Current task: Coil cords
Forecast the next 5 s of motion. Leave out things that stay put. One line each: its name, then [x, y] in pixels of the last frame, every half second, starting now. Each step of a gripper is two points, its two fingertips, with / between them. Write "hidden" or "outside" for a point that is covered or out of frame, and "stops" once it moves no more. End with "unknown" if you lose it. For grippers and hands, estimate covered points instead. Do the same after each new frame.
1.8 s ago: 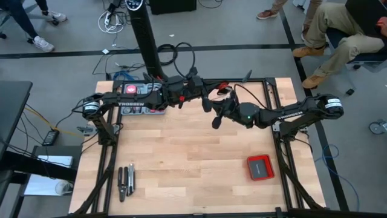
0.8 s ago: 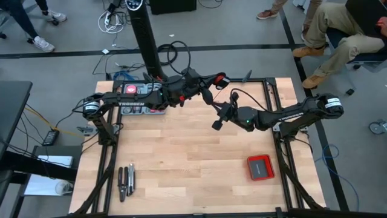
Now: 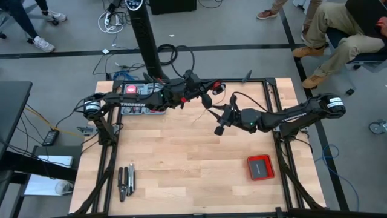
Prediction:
spool of red wire: [218, 87] [218, 91] [214, 99] [211, 110] [210, 109] [209, 108] [215, 102] [216, 97] [213, 94] stops
robot's left gripper: [215, 80]/[215, 80] [216, 84]/[216, 84] [213, 92]/[213, 92] [209, 103]/[209, 103] [211, 103]/[211, 103] [211, 103]/[211, 103] [207, 95]/[208, 101] [208, 113]/[208, 119] [207, 112]/[208, 118] [207, 115]/[207, 121] [207, 114]/[207, 115]
robot's right gripper: [207, 109]/[209, 106] [216, 112]/[218, 108] [225, 110]/[226, 105] [221, 108]/[222, 104] [216, 106]/[217, 102] [213, 104]/[213, 104] [217, 103]/[217, 103] [223, 93]/[223, 93] [219, 91]/[219, 91] stops

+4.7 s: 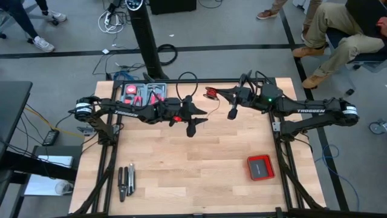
spool of red wire: [211, 93] [211, 95] [211, 96] [213, 97] [213, 95] [208, 92] [204, 90] [201, 90] [201, 90] [202, 91] [202, 93]
robot's left gripper: [207, 114]/[208, 120] [207, 114]/[207, 114] [196, 101]/[196, 101] [191, 94]/[191, 94] [195, 93]/[195, 93] [201, 94]/[201, 94] [207, 100]/[207, 100] [207, 100]/[207, 102] [205, 100]/[206, 103] [204, 100]/[205, 104] [204, 97]/[204, 97]
robot's right gripper: [216, 91]/[216, 91] [217, 90]/[217, 90] [217, 91]/[217, 91] [216, 96]/[216, 96] [218, 93]/[218, 93] [213, 89]/[213, 89] [207, 88]/[207, 88] stops

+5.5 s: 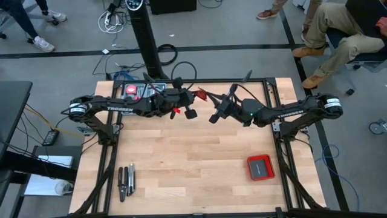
spool of red wire: [202, 94] [204, 99] [205, 102] [204, 106] [205, 111] [207, 116] [207, 117] [206, 114] [206, 113] [206, 110] [205, 106]
robot's left gripper: [199, 91]/[199, 91] [199, 97]/[199, 97] [199, 96]/[200, 99] [198, 97]/[199, 100] [199, 104]/[199, 107] [198, 110]/[199, 113] [200, 107]/[200, 110] [200, 109]/[200, 112] [201, 107]/[201, 109] [202, 109]/[202, 109] [200, 97]/[200, 97]
robot's right gripper: [207, 92]/[207, 92] [209, 96]/[209, 96] [210, 98]/[210, 98] [209, 103]/[209, 103] [210, 109]/[210, 109] [210, 111]/[210, 111] [211, 113]/[211, 113] [210, 110]/[210, 110] [210, 109]/[210, 109] [210, 111]/[210, 107] [222, 100]/[223, 95]

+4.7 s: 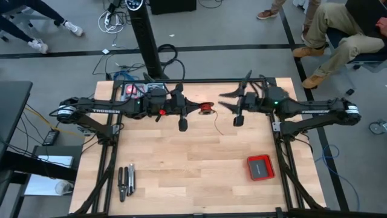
spool of red wire: [206, 108] [203, 105] [201, 101] [198, 97] [197, 93] [197, 93] [198, 95] stops
robot's left gripper: [202, 106]/[202, 106] [199, 94]/[199, 94] [195, 96]/[195, 96] [195, 98]/[195, 98] [194, 93]/[194, 93] [194, 94]/[194, 94] [194, 95]/[194, 95] stops
robot's right gripper: [216, 104]/[217, 98] [222, 102]/[224, 97] [222, 111]/[224, 107] [224, 117]/[226, 113] [230, 113]/[233, 109] [223, 116]/[226, 112] [219, 113]/[222, 109] [217, 111]/[219, 110] [215, 109]/[215, 108] [200, 108]/[201, 108] [193, 108]/[193, 108]

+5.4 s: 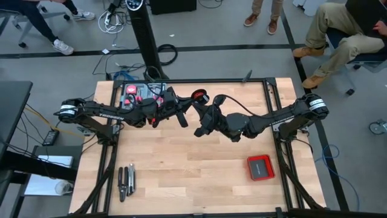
spool of red wire: [200, 97] [201, 99] [201, 101] [201, 103] [200, 106] [200, 106] [200, 106] [200, 105] stops
robot's right gripper: [193, 104]/[193, 104] [196, 100]/[196, 100] [203, 97]/[204, 95] [206, 96]/[206, 96] [206, 100]/[208, 98] [209, 102]/[209, 102] [212, 104]/[212, 104] [211, 117]/[212, 116] [214, 117]/[214, 116] [216, 120]/[216, 118] [216, 125]/[217, 123]

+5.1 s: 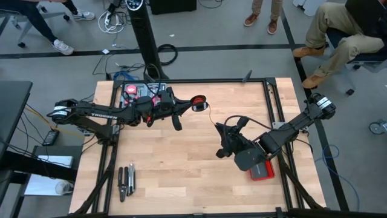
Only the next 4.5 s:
robot's right gripper: [216, 125]/[217, 123] [216, 127]/[217, 125] [216, 126]/[217, 125] [212, 120]/[212, 120] [203, 109]/[203, 109] [203, 114]/[203, 114] [197, 111]/[197, 111] [196, 106]/[196, 106] [203, 103]/[203, 103] [210, 99]/[210, 99]

